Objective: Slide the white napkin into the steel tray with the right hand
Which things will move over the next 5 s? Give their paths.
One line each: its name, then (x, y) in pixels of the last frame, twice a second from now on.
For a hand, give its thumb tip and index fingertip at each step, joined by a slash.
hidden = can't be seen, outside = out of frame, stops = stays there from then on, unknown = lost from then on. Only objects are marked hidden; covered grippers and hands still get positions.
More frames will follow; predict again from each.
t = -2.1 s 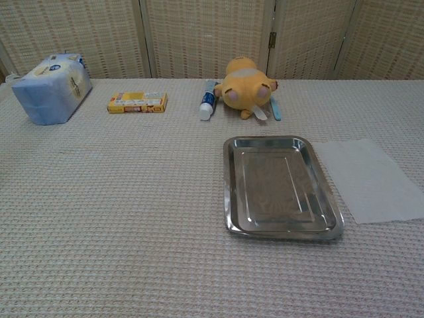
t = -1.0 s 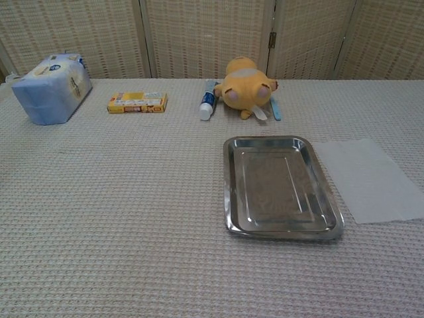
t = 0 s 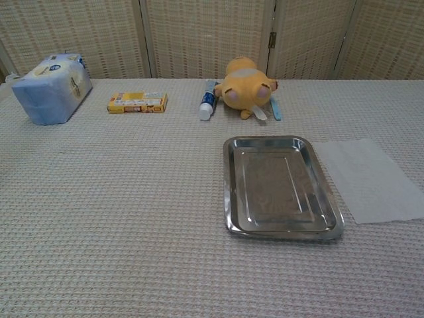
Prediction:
white napkin: (368, 180) (368, 180) (368, 180) (368, 180) (366, 178) (363, 173) (361, 164) (363, 137) (356, 91) (317, 76) (281, 120)
five-fingered robot hand: outside outside (423, 225)/(415, 199) (416, 220)/(399, 193) (407, 215)/(388, 187) (399, 205)/(387, 185) (394, 183)/(391, 178) (399, 130)/(396, 125) (378, 59)/(377, 50) (339, 49)/(339, 42) (307, 113)/(305, 108)

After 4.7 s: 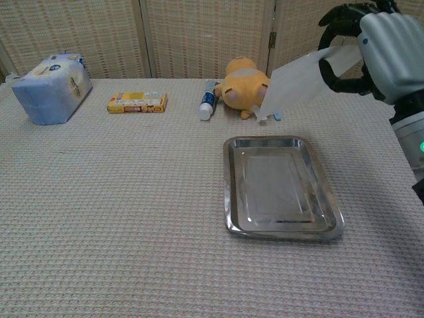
white napkin: (299, 79) (269, 147) (270, 162) (277, 174) (276, 178) (275, 179) (274, 180) (277, 186) (284, 191) (275, 182) (276, 183)
five-fingered robot hand: (323, 61)/(322, 54) (297, 148)/(294, 144) (302, 176)/(298, 166) (312, 197)/(306, 184) (304, 205)/(300, 192) (300, 209)/(290, 180) (296, 212)/(276, 152) (299, 220)/(275, 158) (311, 225)/(278, 170) (294, 216)/(261, 164) (298, 218)/(263, 163)

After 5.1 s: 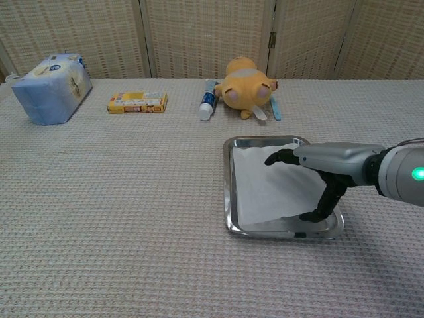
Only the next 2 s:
five-fingered robot hand: (300, 217)/(266, 163) (296, 224)/(258, 170) (288, 207)/(254, 150) outside outside

